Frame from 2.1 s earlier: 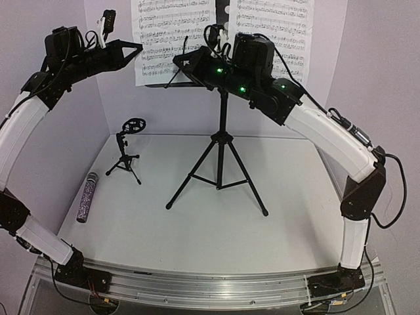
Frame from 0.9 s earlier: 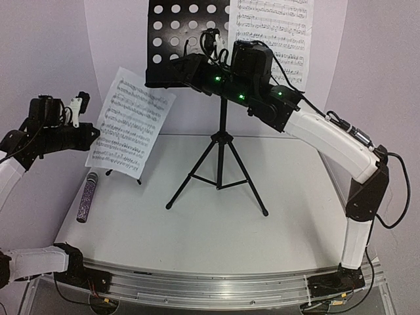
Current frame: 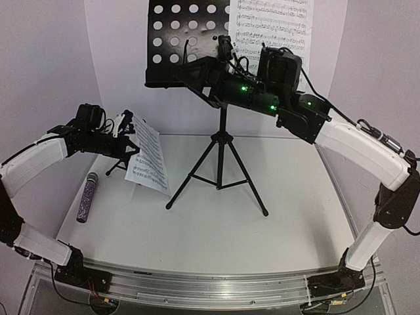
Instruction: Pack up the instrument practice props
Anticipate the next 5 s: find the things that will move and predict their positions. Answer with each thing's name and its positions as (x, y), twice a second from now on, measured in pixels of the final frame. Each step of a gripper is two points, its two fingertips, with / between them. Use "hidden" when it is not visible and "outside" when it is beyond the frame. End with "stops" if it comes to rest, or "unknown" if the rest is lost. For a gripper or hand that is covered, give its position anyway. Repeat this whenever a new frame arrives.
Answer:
sheet music page: (147, 157) (165, 146) (174, 155) (177, 166) stops
robot's left gripper: (138, 151)/(138, 151) (163, 131)/(163, 131) (161, 155)/(161, 155) (157, 168)/(157, 168) (153, 172)/(158, 172) (153, 159)/(160, 159) (144, 125)/(152, 126) (164, 64)/(168, 69) (273, 70)/(288, 73) (265, 69)/(282, 69) (268, 78)/(284, 78)
robot's right gripper: (173, 71)/(187, 84) (170, 106)/(183, 115) (175, 107)/(186, 115) (175, 108)/(186, 115) (177, 106)/(188, 114) (178, 102)/(188, 112) (247, 62)/(264, 70) (297, 47)/(317, 57) (307, 37)/(315, 49) (305, 43)/(311, 51) (303, 48)/(309, 55)

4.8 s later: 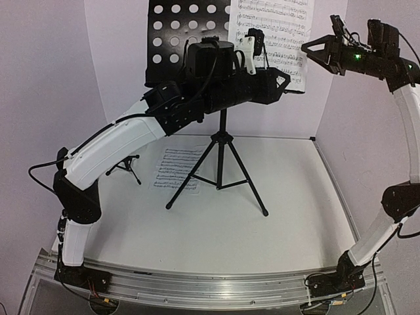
sheet music page: (270, 41) (270, 41) (270, 41) (271, 42) (272, 43) (274, 43) (280, 43) (324, 40) (345, 82) (330, 142) (304, 164)
robot's left gripper: (271, 78)/(286, 79) (264, 74)/(280, 73) (265, 69)/(275, 67) (275, 72)/(276, 72) (275, 73)/(276, 73) (275, 73)/(276, 73) (275, 73)/(276, 73) (275, 73)/(276, 73) (274, 73)/(276, 73) (264, 76)/(282, 78) (257, 81)/(275, 94)
robot's right gripper: (302, 47)/(308, 55) (306, 47)/(311, 54) (305, 47)/(310, 53) (303, 48)/(307, 53) (314, 40)/(326, 50) (301, 43)/(308, 49) (310, 44)/(310, 44) (352, 41)/(352, 42) (377, 81)/(377, 82) (346, 136)/(347, 137) (323, 153)/(323, 153)

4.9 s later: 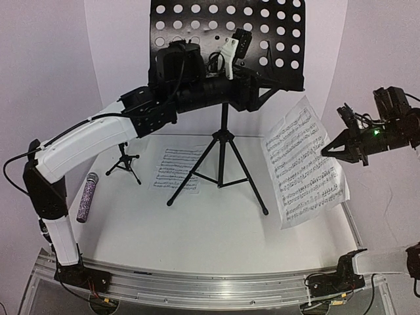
sheet music page: (305, 165) (299, 162) (294, 133) (295, 129) (243, 162) (181, 161) (158, 149) (181, 141) (189, 143) (184, 155) (178, 164)
robot's left gripper: (259, 76)/(278, 86) (222, 154)/(220, 183) (246, 167)/(239, 188) (262, 147)/(263, 148) (206, 181)/(206, 181) (142, 184)/(142, 184) (143, 154)/(143, 154) (168, 141)/(168, 141) (178, 150)/(178, 150) (170, 163)/(170, 163) (166, 165)/(166, 165)
robot's right gripper: (322, 152)/(322, 152) (343, 158)/(343, 158) (343, 134)/(343, 134) (337, 131)/(336, 131) (331, 140)/(322, 149) (324, 143)/(318, 155) (322, 145)/(317, 156) (321, 144)/(317, 156) (319, 144)/(316, 156) (314, 142)/(312, 156) (311, 139)/(309, 154)

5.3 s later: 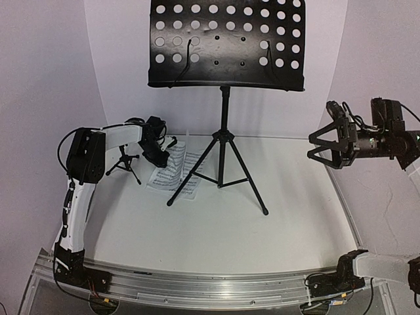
sheet music page: (174, 165) (181, 172) (181, 172) (185, 168) (186, 167) (186, 167) (186, 168) (184, 169) (181, 171) stops
black tripod music stand: (225, 98) (225, 98) (225, 98) (225, 98) (225, 98) (225, 98) (225, 98) (228, 99) (230, 105) (233, 104) (236, 104)
robot's left gripper: (161, 165)/(165, 167) (158, 153)/(167, 157) (167, 176)/(171, 181) (172, 183)/(178, 185) (170, 170)/(180, 173) (184, 143)/(189, 151) (200, 157)/(205, 165) (207, 161)/(208, 162) (218, 171)/(220, 172) (225, 170)/(227, 171) (226, 170)/(228, 171)
robot's right gripper: (310, 138)/(309, 154) (310, 137)/(309, 154) (314, 137)/(312, 153) (311, 136)/(314, 152) (284, 154)/(296, 163) (244, 166)/(263, 162) (231, 164)/(252, 159) (239, 164)/(258, 159) (242, 161)/(258, 156) (252, 140)/(268, 144) (240, 135)/(246, 149)

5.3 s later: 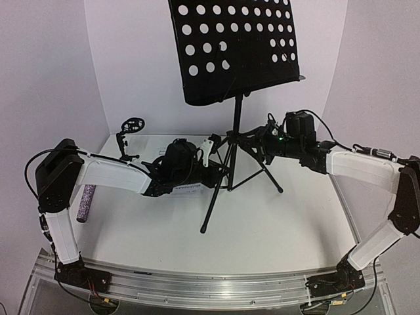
robot's left gripper: (226, 170)/(228, 171) (226, 170)/(228, 171) (227, 169)/(229, 170) (226, 167)/(228, 168) (221, 163)/(223, 164) stops
robot's right gripper: (239, 138)/(242, 147) (240, 141)/(240, 143) (240, 143)/(243, 143) (239, 143)/(242, 138) (236, 138)/(236, 133) (239, 158)/(253, 132) (252, 138)/(268, 148) (243, 130)/(247, 146) (239, 132)/(239, 141) (237, 134)/(237, 140) (237, 136)/(241, 138)

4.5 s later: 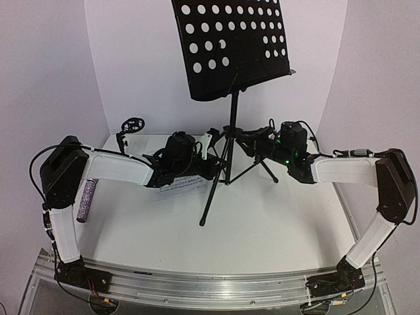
robot's right gripper: (237, 134)/(237, 140) (238, 137)/(242, 138) (237, 139)/(240, 134) (234, 136)/(233, 130) (229, 147)/(238, 125) (241, 140)/(256, 148) (238, 129)/(240, 142) (239, 132)/(240, 139) (239, 134)/(240, 140) (238, 126)/(239, 138) (236, 132)/(237, 135)

